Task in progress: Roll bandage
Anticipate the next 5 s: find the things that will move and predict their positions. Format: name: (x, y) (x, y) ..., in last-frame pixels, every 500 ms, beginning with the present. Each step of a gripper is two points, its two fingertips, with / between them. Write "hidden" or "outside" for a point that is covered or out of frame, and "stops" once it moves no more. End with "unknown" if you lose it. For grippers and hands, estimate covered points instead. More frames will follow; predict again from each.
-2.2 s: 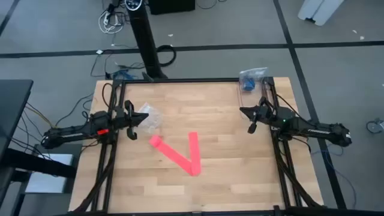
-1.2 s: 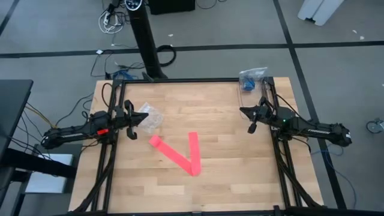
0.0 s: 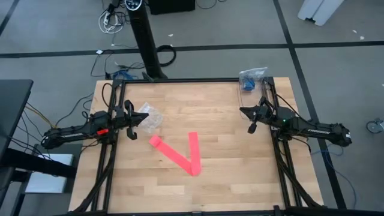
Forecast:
robot's left gripper: (149, 115)/(149, 115) (149, 115)/(149, 115) (145, 107)/(145, 108) (157, 116)/(157, 119) (173, 121)/(173, 124) (191, 127)/(192, 130) (193, 131)/(193, 133) (194, 134)/(194, 135) (205, 144)/(205, 144) (212, 164)/(212, 164) (215, 179)/(215, 179)

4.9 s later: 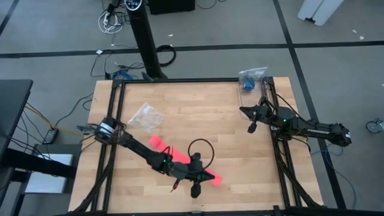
robot's left gripper: (214, 178)/(214, 178) (220, 188)/(220, 190) (223, 189)/(222, 195) (220, 186)/(220, 192) (219, 187)/(218, 193) (218, 186)/(217, 192) (218, 186)/(217, 192) (218, 183)/(216, 190) (214, 183)/(213, 189) (212, 188)/(210, 194) (209, 193)/(209, 194)
robot's right gripper: (240, 108)/(240, 107) (240, 108)/(240, 107) (240, 108)/(240, 107) (240, 108)/(240, 107) (240, 108)/(240, 107) (241, 106)/(241, 105) (243, 103)/(243, 103) (237, 122)/(237, 121) (233, 145)/(232, 143) (234, 156)/(233, 153) (225, 179)/(223, 176)

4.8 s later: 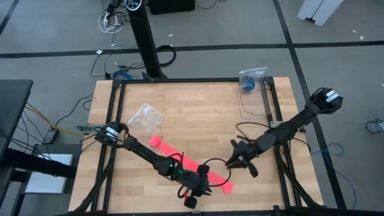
robot's left gripper: (211, 192)/(210, 195) (207, 193)/(207, 193) (207, 193)/(207, 193) (207, 193)/(207, 193) (207, 193)/(207, 193) (207, 193)/(207, 193) (207, 193)/(207, 193) (207, 193)/(207, 193) (208, 193)/(207, 193) (209, 189)/(209, 190) (209, 183)/(209, 183)
robot's right gripper: (227, 170)/(225, 167) (226, 185)/(224, 181) (226, 183)/(226, 178) (227, 183)/(227, 178) (230, 183)/(230, 178) (230, 189)/(230, 184) (226, 188)/(227, 183) (227, 188)/(227, 182) (229, 190)/(229, 185) (229, 186)/(229, 185) (229, 185)/(229, 185)

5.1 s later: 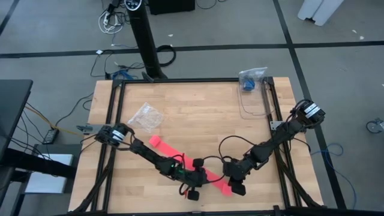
robot's left gripper: (209, 182)/(209, 182) (207, 179)/(207, 179) (207, 178)/(207, 178) (207, 177)/(207, 177) (207, 177)/(207, 177) (207, 177)/(207, 177) (208, 177)/(208, 178) (210, 181)/(210, 181) (209, 180)/(209, 181) (206, 191)/(206, 191) (194, 190)/(194, 190)
robot's right gripper: (229, 186)/(229, 185) (231, 188)/(231, 187) (232, 190)/(232, 190) (236, 194)/(236, 194) (240, 192)/(240, 192) (241, 194)/(241, 189) (233, 192)/(232, 188) (229, 190)/(228, 186) (226, 186)/(225, 182) (220, 184)/(219, 180) (211, 178)/(210, 177)

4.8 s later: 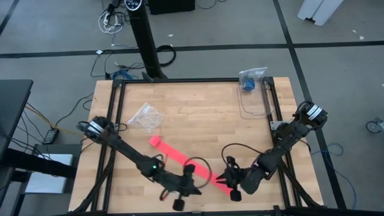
robot's left gripper: (200, 194)/(200, 194) (181, 175)/(181, 175) (170, 164)/(170, 164) (164, 162)/(164, 162) (153, 155)/(153, 155) (152, 147)/(155, 148) (153, 141)/(156, 142) (154, 139)/(157, 140) (154, 134)/(155, 134) (162, 135)/(162, 135) (171, 139)/(172, 139)
robot's right gripper: (216, 182)/(216, 179) (207, 171)/(207, 171) (204, 167)/(203, 166) (204, 165)/(204, 164) (205, 167)/(205, 166) (204, 167)/(204, 166) (204, 167)/(204, 166) (204, 166)/(204, 165) (204, 167)/(204, 165) (204, 174)/(203, 171) (206, 181)/(204, 174)

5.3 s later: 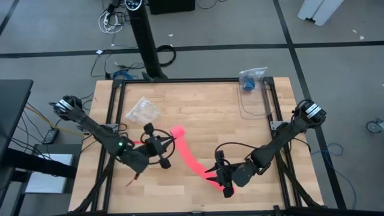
pink bandage: (197, 162) (190, 152) (185, 146) (185, 148) (183, 151) (180, 157) (180, 150) (182, 136) (179, 133) (175, 134) (172, 134)
robot's left gripper: (176, 136)/(176, 136) (172, 126)/(172, 126) (170, 127)/(170, 128) (170, 128)/(170, 128) (165, 126)/(166, 126) (163, 134)/(163, 135) (164, 142)/(164, 142) (165, 146)/(165, 147) (171, 156)/(171, 156) (172, 169)/(172, 170) (172, 182)/(172, 183)
robot's right gripper: (207, 179)/(205, 173) (214, 181)/(212, 175) (216, 180)/(214, 175) (212, 176)/(210, 173) (208, 177)/(208, 177) (208, 182)/(208, 182) (204, 158)/(204, 158) (203, 122)/(203, 122) (201, 93)/(201, 93) (186, 79)/(186, 79) (172, 95)/(173, 93)

